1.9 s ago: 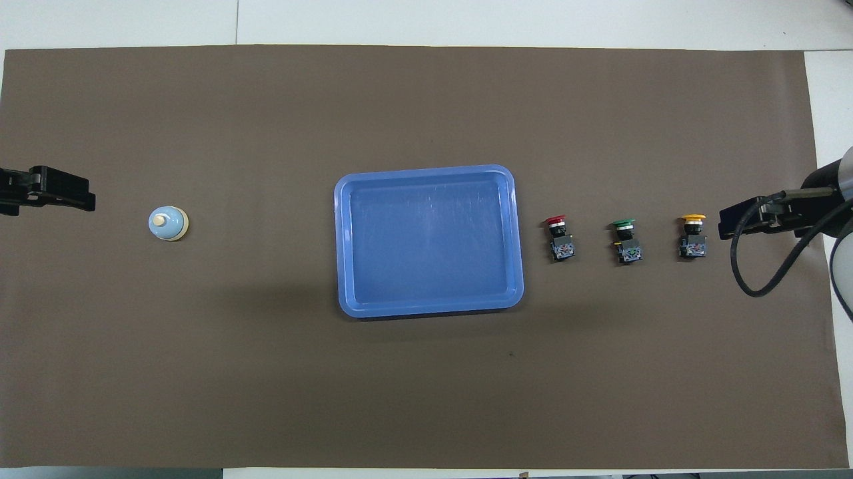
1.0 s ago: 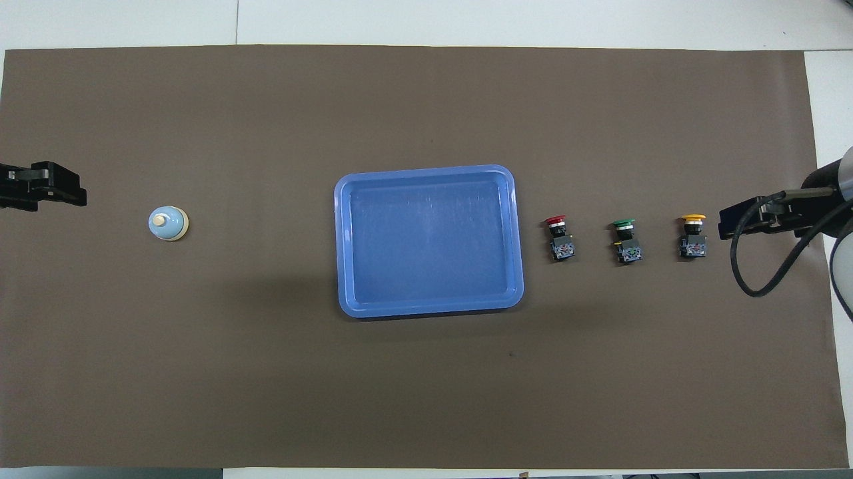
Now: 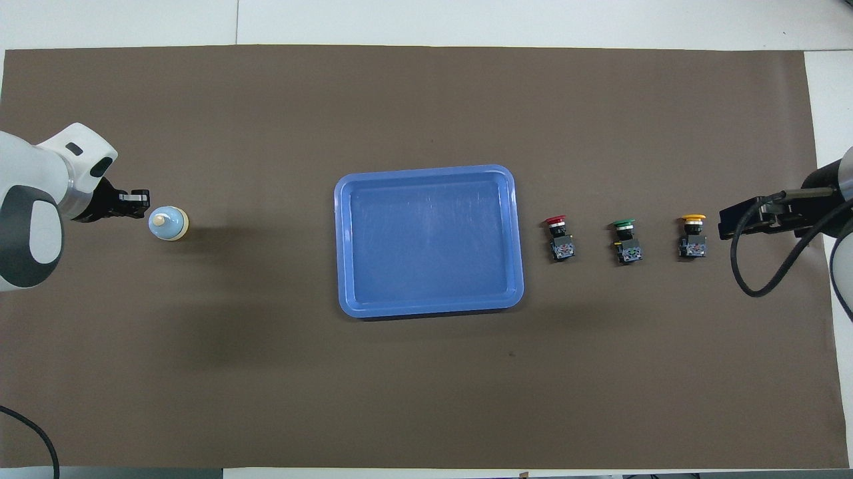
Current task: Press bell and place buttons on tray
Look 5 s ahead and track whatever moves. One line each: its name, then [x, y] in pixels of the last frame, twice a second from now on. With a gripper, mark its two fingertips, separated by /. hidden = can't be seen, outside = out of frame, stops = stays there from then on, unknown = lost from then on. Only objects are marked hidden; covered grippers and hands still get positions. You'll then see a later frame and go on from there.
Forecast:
robot's left gripper: [129, 209]/[129, 209] [147, 218]/[146, 218] [134, 213]/[134, 213] [112, 201]/[60, 204] [87, 226]/[12, 230] [80, 228]/[3, 233] [71, 226]/outside stops
robot's right gripper: [796, 228]/[725, 231] [796, 228]/[725, 231] [796, 228]/[725, 231] [796, 228]/[725, 231] [796, 228]/[725, 231] [796, 228]/[725, 231] [796, 228]/[725, 231] [796, 228]/[725, 231] [796, 228]/[725, 231] [797, 228]/[726, 231] [814, 220]/[744, 221]

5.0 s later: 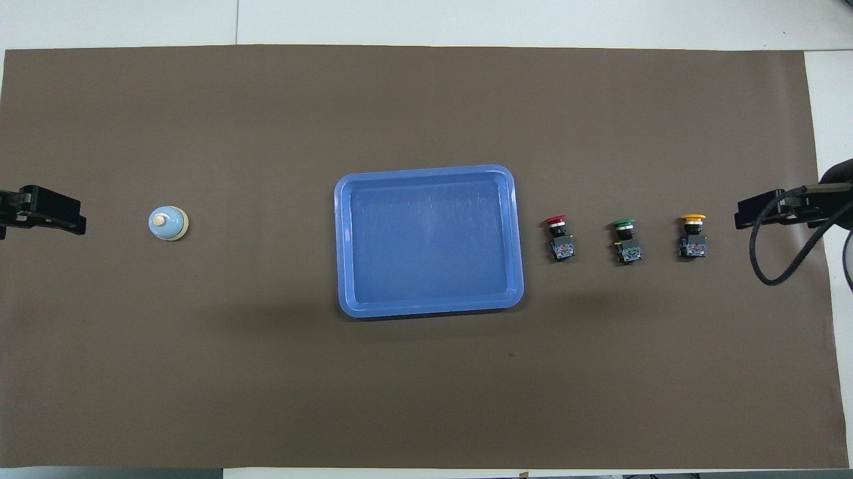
yellow push button: [693, 236] [693, 236] [693, 236] [693, 236] [696, 236] [689, 225] [619, 221] hidden hidden hidden [488, 263]
robot's right gripper: [811, 219]/[742, 221] [752, 211]/[697, 210] [731, 236]/[681, 234] [732, 245]/[686, 240] [716, 246]/[683, 242] [700, 235]/[679, 234] [635, 229]/[612, 229] [513, 262]/[491, 261] [499, 270]/[478, 268] [512, 269]/[468, 264] [605, 227]/[555, 222]

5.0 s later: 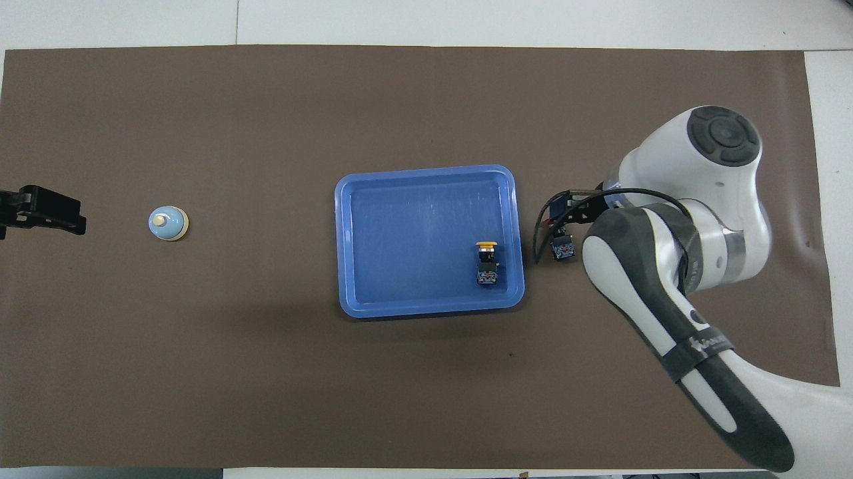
green push button: hidden [626, 241] [626, 241] [626, 241] [630, 237] [574, 208] hidden hidden hidden [439, 261] [439, 261]
robot's right gripper: [613, 225]/[562, 221] [660, 220]/[612, 225] [650, 233]/[603, 240] [653, 248]/[609, 251] [641, 246]/[621, 247] [603, 212]/[581, 213] [466, 239]/[444, 238] [455, 257]/[435, 256] [457, 268]/[429, 271] [535, 227]/[482, 224] [602, 230]/[552, 230]

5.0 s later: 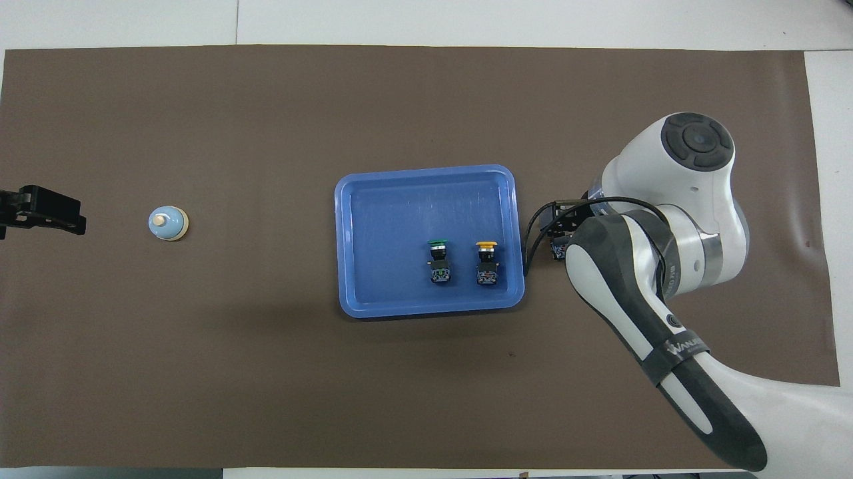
red push button: [560, 238] [560, 238] [560, 238] [559, 237] [536, 217] hidden hidden hidden hidden hidden [392, 269]
robot's right gripper: [602, 230]/[552, 230] [592, 247]/[545, 249] [585, 246]/[540, 248] [569, 245]/[550, 246] [569, 219]/[547, 221] [451, 254]/[429, 255] [403, 267]/[382, 267] [402, 278]/[382, 277] [417, 273]/[372, 271] [498, 218]/[439, 216] [655, 210]/[587, 217]

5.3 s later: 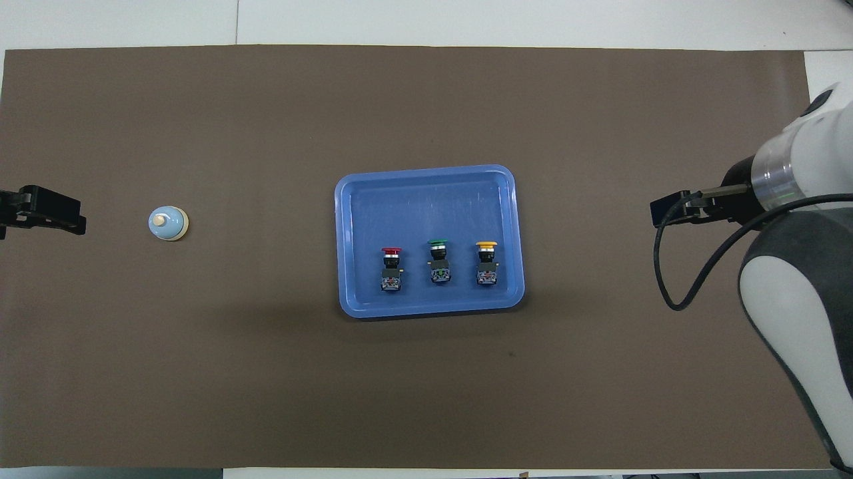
robot's left gripper: [70, 225]/outside [70, 225]/outside [70, 225]/outside [70, 225]/outside [70, 225]/outside [70, 225]/outside [70, 225]/outside [91, 223]/[22, 226] [106, 224]/[104, 224] [146, 219]/[145, 219] [148, 218]/[148, 218]
robot's right gripper: [726, 213]/[658, 219] [764, 214]/[695, 215] [782, 217]/[710, 218] [794, 216]/[721, 215] [799, 222]/[726, 221] stops

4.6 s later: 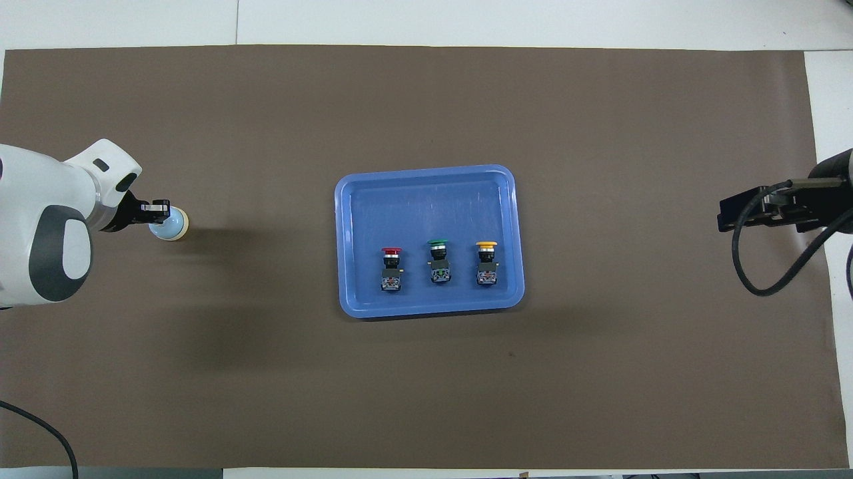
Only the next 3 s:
robot's left gripper: [151, 216]/[150, 216] [149, 218]/[148, 218] [141, 217]/[140, 217] [102, 236]/[54, 240] [92, 265]/[17, 269] [92, 248]/[17, 251] [89, 232]/[13, 236]

